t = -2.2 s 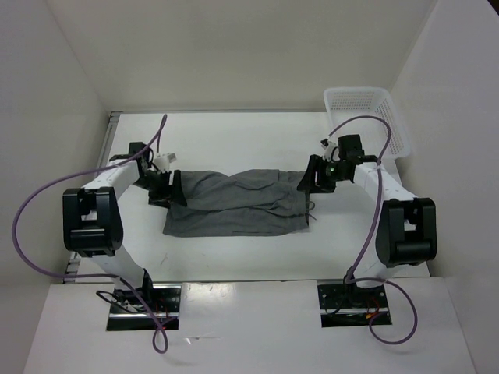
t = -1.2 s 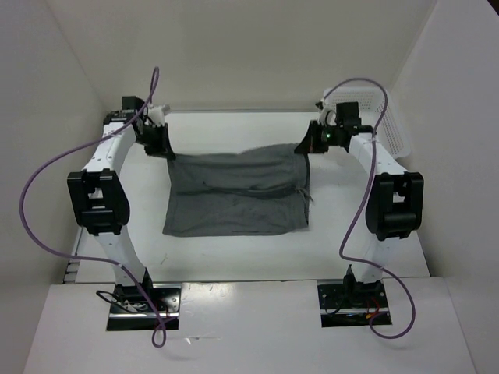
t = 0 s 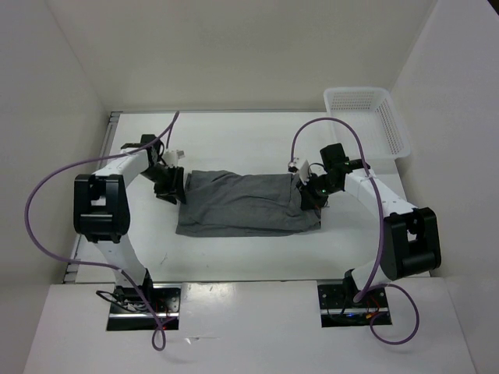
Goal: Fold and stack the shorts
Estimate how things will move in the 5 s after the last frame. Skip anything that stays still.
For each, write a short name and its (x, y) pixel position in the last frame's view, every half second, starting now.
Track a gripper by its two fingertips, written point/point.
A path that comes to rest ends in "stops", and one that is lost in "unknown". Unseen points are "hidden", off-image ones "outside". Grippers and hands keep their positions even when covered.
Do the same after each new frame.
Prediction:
grey shorts: (248, 204) (248, 204) (248, 204) (250, 191) (253, 199) (255, 213) (256, 215) (256, 216) (256, 216) (252, 204) (242, 174)
robot's left gripper: (177, 203)/(186, 202) (179, 211)/(188, 210) (187, 211)/(187, 211) (176, 151)/(176, 151) (180, 207)/(180, 207) (180, 222)/(180, 222) (184, 233)/(193, 232) (182, 195)/(194, 195) (202, 193)/(212, 194) (205, 206)/(216, 208) (197, 160)/(213, 163)
robot's right gripper: (302, 208)/(302, 208) (302, 206)/(302, 206) (302, 205)/(302, 205) (309, 150)/(309, 150) (315, 194)/(315, 194) (316, 208)/(316, 208) (318, 215)/(326, 198) (290, 186)/(299, 163) (270, 212)/(270, 211) (266, 211)/(267, 211) (254, 159)/(256, 156)

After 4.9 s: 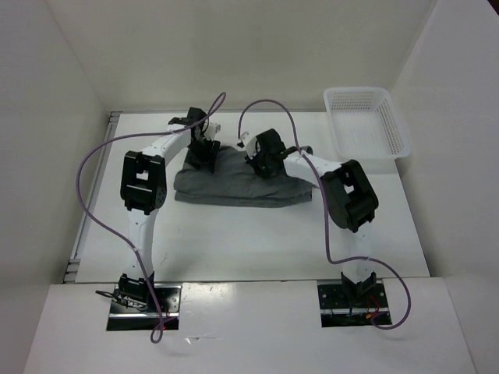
grey shorts: (242, 178) (241, 172) (241, 172) (241, 172) (241, 172) (241, 172) (241, 172) (241, 172) (244, 176) (248, 188) (248, 188)
robot's left gripper: (200, 169)/(213, 172) (176, 144)/(194, 147) (168, 172)/(183, 172) (176, 180)/(180, 180) (179, 183)/(179, 183) (173, 184)/(183, 183) (175, 177)/(175, 177) (175, 178)/(175, 178) (171, 173)/(171, 173) (174, 206)/(174, 206) (171, 167)/(185, 166)
robot's right gripper: (257, 174)/(258, 173) (265, 142)/(273, 136) (287, 167)/(295, 164) (287, 182)/(294, 179) (292, 172)/(300, 169) (296, 179)/(302, 177) (298, 178)/(298, 178) (297, 175)/(297, 175) (309, 172)/(309, 172) (314, 199)/(315, 199) (310, 203)/(325, 196)

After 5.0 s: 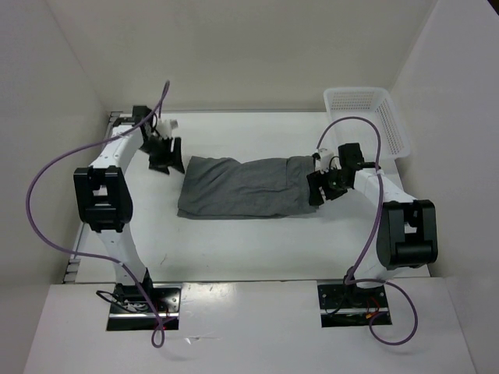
grey shorts: (248, 188) (246, 188) (238, 186) (232, 182) (228, 181) (228, 182) (228, 181) (231, 179) (248, 174) (253, 178) (253, 178)
robot's left gripper: (170, 174)/(184, 173) (191, 165)/(204, 165) (193, 160)/(193, 160) (181, 159)/(181, 159) (177, 158)/(178, 158) (176, 160)/(177, 160) (175, 161)/(177, 161) (175, 160)/(177, 160) (181, 158)/(196, 159) (191, 159)/(205, 161) (190, 162)/(205, 164)
robot's right gripper: (310, 203)/(325, 196) (309, 206)/(321, 200) (305, 207)/(305, 207) (302, 199)/(309, 193) (296, 194)/(310, 186) (287, 194)/(305, 199) (288, 196)/(294, 199) (291, 190)/(291, 190) (314, 165)/(314, 165) (316, 195)/(316, 195) (307, 199)/(320, 196)

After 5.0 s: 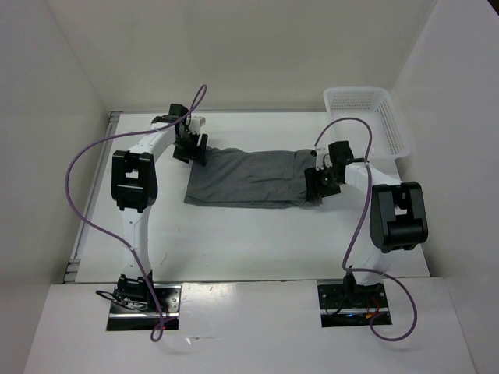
grey shorts: (253, 178) (253, 178) (254, 173) (270, 174) (267, 178) (262, 181) stops
robot's left gripper: (190, 162)/(205, 164) (189, 163)/(204, 165) (190, 163)/(206, 165) (204, 166)/(218, 168) (236, 171)/(236, 171) (238, 168)/(238, 168) (235, 166)/(240, 167) (214, 141)/(226, 144) (239, 152)/(250, 157) (240, 163)/(247, 165) (242, 160)/(242, 160)
robot's right gripper: (307, 199)/(320, 196) (310, 198)/(310, 198) (313, 175)/(315, 175) (329, 169)/(330, 167) (302, 154)/(303, 152) (267, 178)/(267, 176) (237, 173)/(242, 151) (257, 179)/(262, 169) (251, 188)/(257, 177) (249, 194)/(255, 182) (251, 183)/(251, 183)

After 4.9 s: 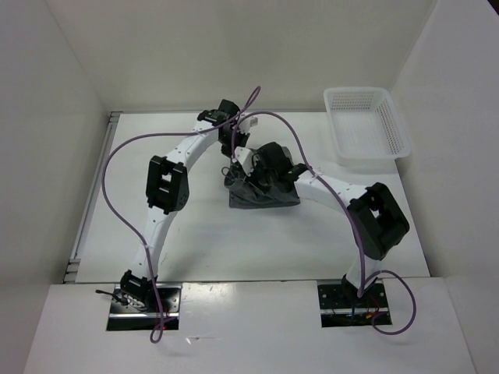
grey shorts: (262, 179) (257, 178) (255, 178) (254, 180) (253, 180) (255, 178) (253, 174) (252, 171) (252, 171) (253, 168) (255, 168)
robot's left gripper: (243, 164)/(243, 164) (230, 149)/(230, 149) (228, 151)/(240, 155) (213, 132)/(225, 135) (244, 184)/(245, 184) (229, 202)/(231, 202) (229, 146)/(240, 150) (225, 153)/(240, 156) (235, 151)/(238, 152) (240, 144)/(240, 144) (252, 119)/(253, 119)
robot's right gripper: (251, 184)/(251, 184) (241, 187)/(241, 187) (232, 201)/(234, 189) (231, 168)/(234, 162) (276, 165)/(276, 165) (282, 162)/(282, 162) (274, 144)/(284, 139) (271, 181)/(286, 174) (267, 199)/(282, 198) (275, 199)/(275, 199) (274, 199)/(277, 199)

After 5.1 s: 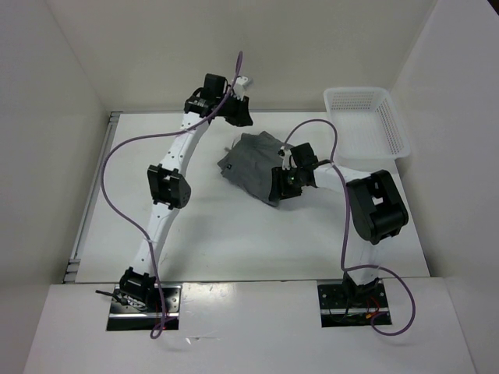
grey shorts: (255, 168) (255, 168) (259, 167) (257, 163) (255, 163) (255, 163) (256, 162) (258, 160) stops
robot's left gripper: (250, 122)/(253, 124) (235, 132)/(248, 137) (225, 172)/(234, 174) (224, 179)/(233, 181) (222, 128)/(236, 133) (220, 146)/(235, 150) (225, 149)/(234, 151) (234, 142)/(234, 142) (235, 129)/(242, 131) (216, 125)/(234, 131) (163, 129)/(187, 133)
robot's right gripper: (270, 199)/(280, 198) (274, 186)/(290, 183) (286, 165)/(296, 165) (279, 144)/(289, 143) (279, 144)/(293, 140) (279, 182)/(294, 178) (281, 185)/(290, 183) (288, 182)/(288, 182) (288, 182)/(290, 181) (285, 169)/(301, 159) (328, 129)/(355, 118)

